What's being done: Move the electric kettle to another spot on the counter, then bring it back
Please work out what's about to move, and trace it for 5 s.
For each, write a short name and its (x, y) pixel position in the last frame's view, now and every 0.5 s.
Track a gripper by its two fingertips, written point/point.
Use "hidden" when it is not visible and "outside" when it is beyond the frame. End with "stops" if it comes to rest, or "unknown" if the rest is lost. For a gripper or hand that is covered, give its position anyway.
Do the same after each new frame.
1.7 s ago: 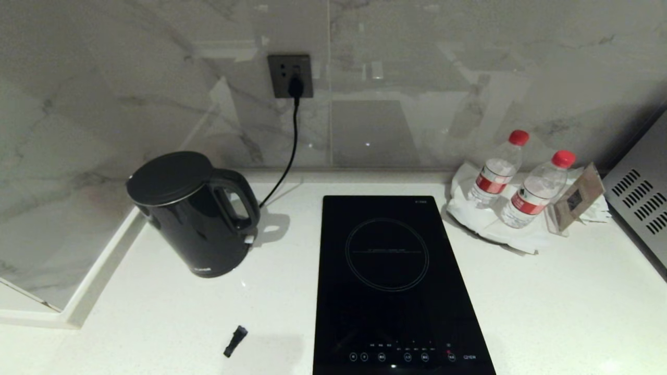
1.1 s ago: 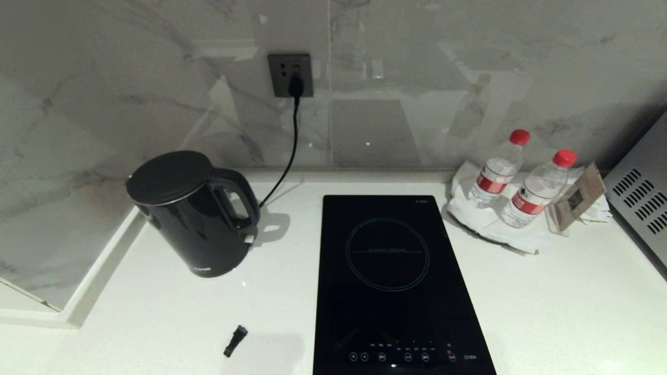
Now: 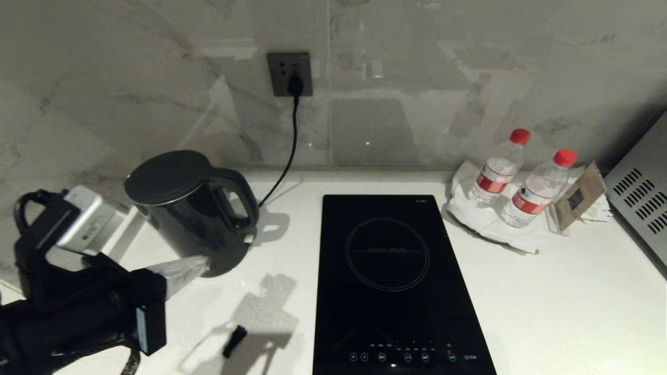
robot's left gripper: (204, 249)/(206, 250) (262, 267)/(264, 268) (286, 264)/(288, 264) (289, 262)/(311, 263) (286, 242)/(324, 245) (272, 235)/(314, 236) (260, 226)/(305, 227) (253, 226)/(298, 227) (251, 230)/(295, 230) (250, 231)/(295, 232) (250, 224)/(295, 224)

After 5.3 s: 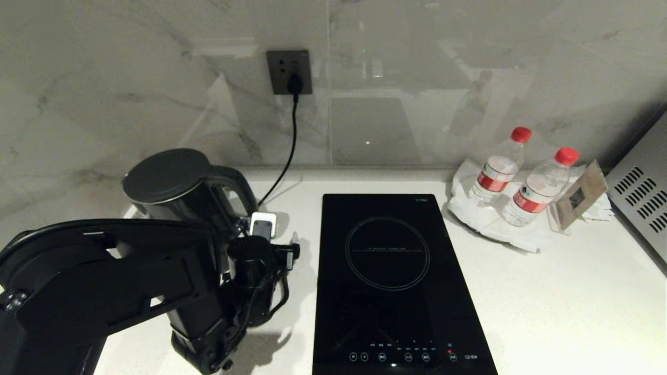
robot's left gripper: (249, 228)/(296, 229) (243, 254)/(290, 257) (248, 256)/(294, 258) (254, 249)/(299, 250) (257, 244)/(301, 245) (255, 240)/(300, 241) (255, 238)/(300, 238) (254, 242)/(299, 243) (247, 251)/(293, 252) (235, 249)/(286, 251) (230, 221)/(287, 222)

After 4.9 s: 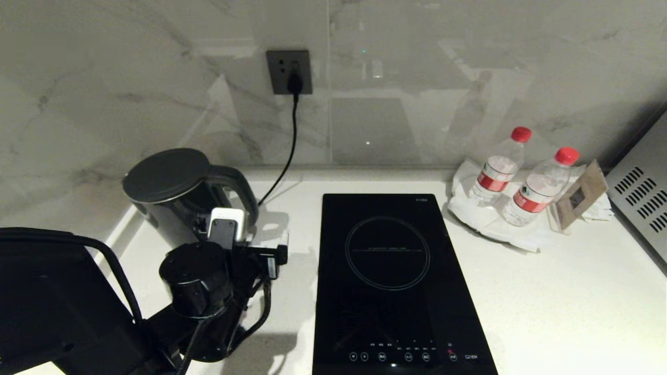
black electric kettle: (193, 213) (193, 213) (193, 213) (192, 212) (190, 210) (191, 210) (191, 209) (190, 207) (167, 195) (135, 226) (104, 256)
robot's left gripper: (229, 225)/(286, 226) (231, 200)/(287, 198) (235, 189)/(290, 186) (229, 181)/(282, 177) (226, 176)/(279, 171) (238, 176)/(266, 173) (245, 174)/(258, 173) (241, 169)/(254, 168) (227, 153)/(241, 152) (197, 167)/(214, 166) (178, 211)/(195, 212)

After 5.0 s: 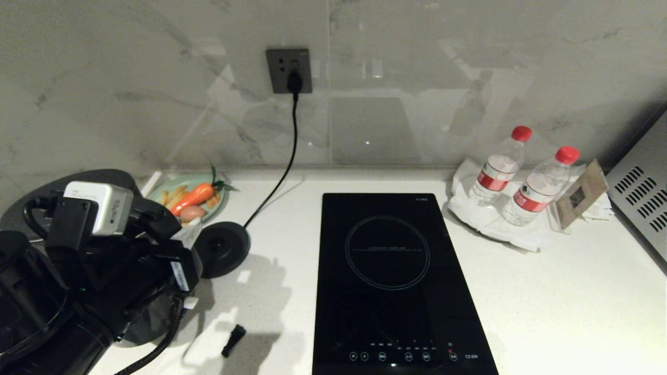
black electric kettle: (104, 256) (99, 260) (94, 263) (90, 269) (86, 279) (86, 296) stops
robot's left gripper: (178, 211)/(195, 212) (167, 218)/(185, 219) (167, 217)/(185, 218) (169, 222)/(186, 223) (169, 228)/(187, 229) (168, 248)/(185, 249) (163, 249)/(180, 250) stops

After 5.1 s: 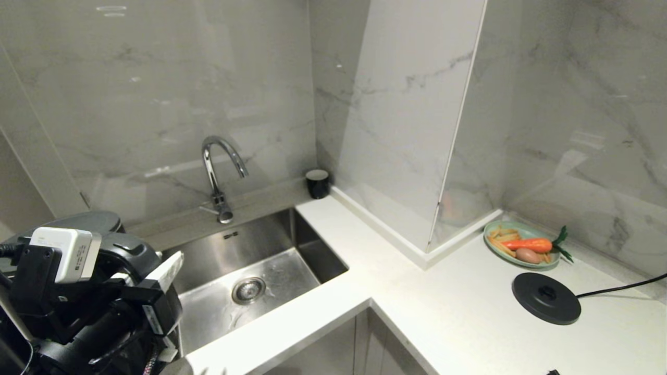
black electric kettle: (82, 299) (83, 299) (90, 292) (88, 286) (80, 295) (80, 301) (79, 302) (79, 302) (78, 302) stops
robot's left gripper: (159, 246)/(176, 247) (140, 244)/(157, 242) (140, 235)/(154, 234) (141, 233)/(154, 232) (133, 247)/(145, 246) (136, 271)/(148, 270) (135, 284)/(147, 282) (134, 284)/(145, 282) (131, 282)/(142, 280) (117, 282)/(147, 276) (110, 286)/(156, 278)

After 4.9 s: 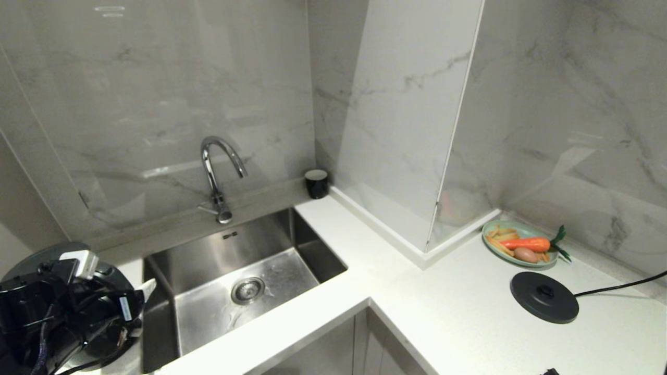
robot's left gripper: (111, 284)/(154, 277) (106, 297)/(157, 288) (90, 306)/(147, 294) (70, 303)/(132, 289) (55, 309)/(123, 297) (38, 306)/(111, 300) outside/(68, 333) outside outside outside outside

